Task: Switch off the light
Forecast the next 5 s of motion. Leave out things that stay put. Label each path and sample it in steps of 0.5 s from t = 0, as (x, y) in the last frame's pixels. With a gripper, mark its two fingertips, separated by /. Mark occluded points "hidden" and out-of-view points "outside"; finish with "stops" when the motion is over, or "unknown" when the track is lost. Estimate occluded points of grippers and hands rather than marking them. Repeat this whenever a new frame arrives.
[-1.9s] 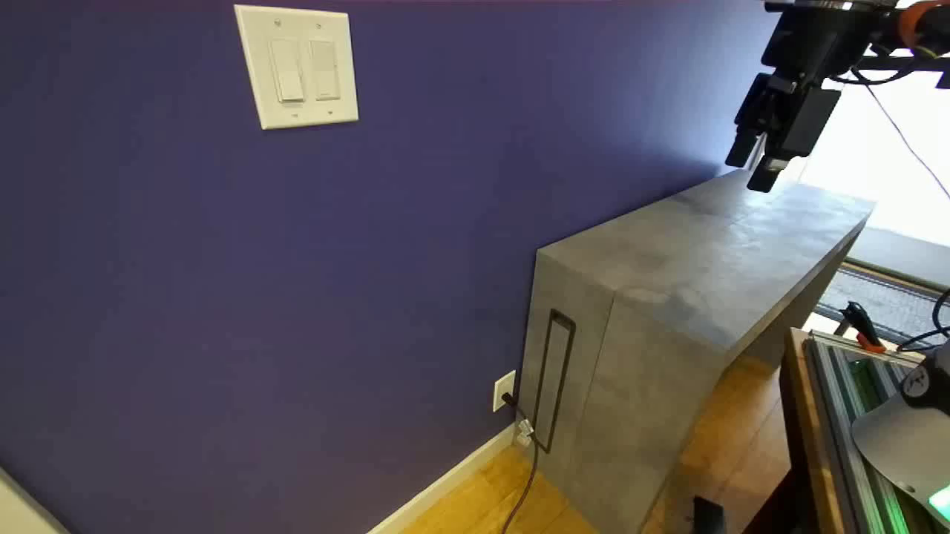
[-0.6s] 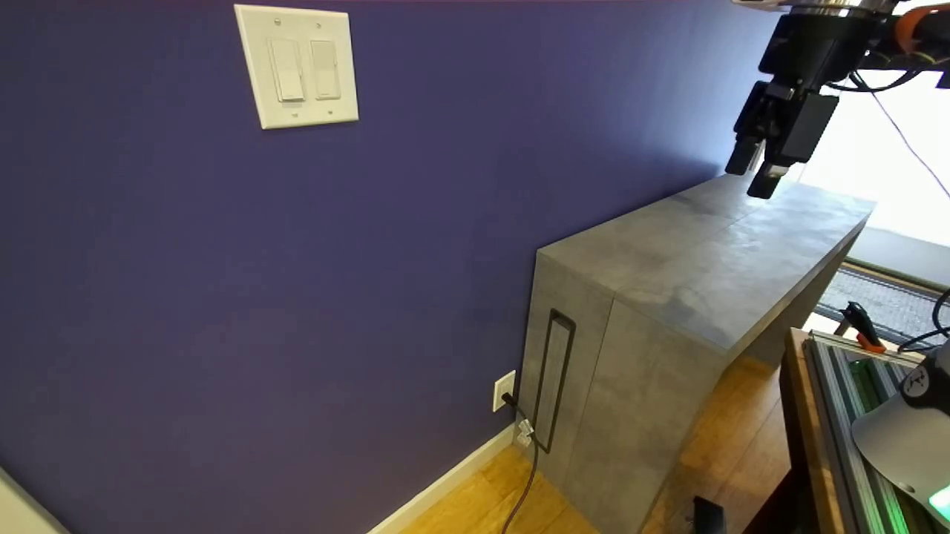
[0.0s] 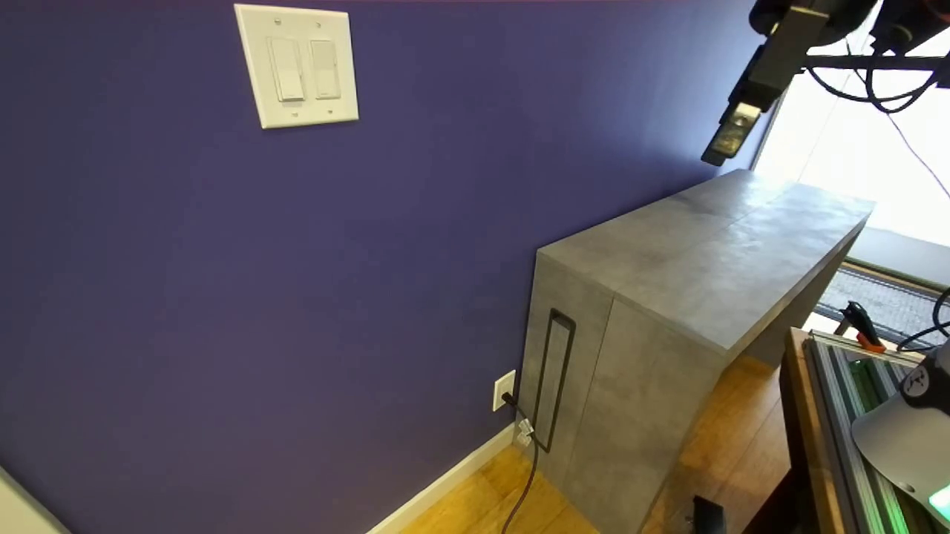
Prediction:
gripper: (709, 164)/(717, 158) (627, 124)/(609, 81) (551, 74)/(512, 3) (544, 76)/(504, 5) (494, 83)/(443, 17) (396, 48)/(364, 11) (353, 23)/(352, 22) (351, 27)/(350, 27) (346, 17)/(346, 16) (356, 21)/(355, 20) (358, 23)/(358, 22)

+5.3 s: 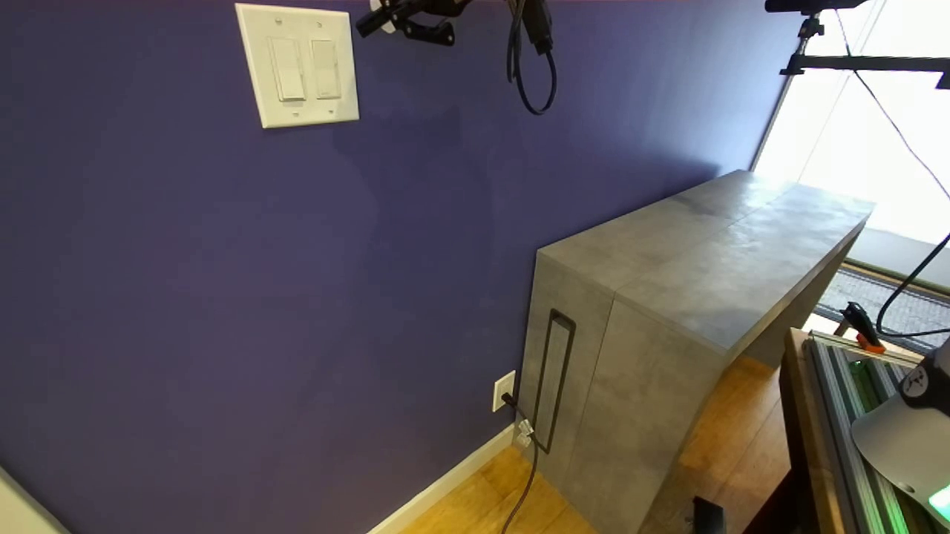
gripper: (358, 32)/(357, 31) (352, 45)/(352, 44) (348, 52)/(347, 51) (343, 51)/(343, 50) (339, 52)/(339, 51) (335, 52)/(335, 51) (335, 52)/(335, 51) (336, 57)/(335, 56) (336, 61)/(336, 61) (337, 73)/(337, 72) (338, 75)/(337, 74)

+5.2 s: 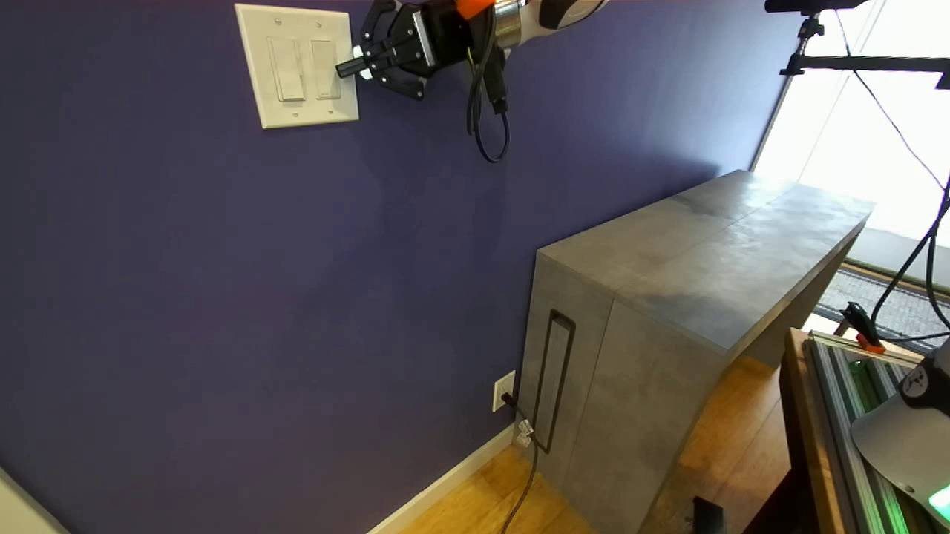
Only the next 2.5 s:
gripper: (338, 76)/(337, 75) (338, 74)/(338, 73) (352, 43)/(352, 43) (413, 94)/(396, 75) (483, 14)/outside outside

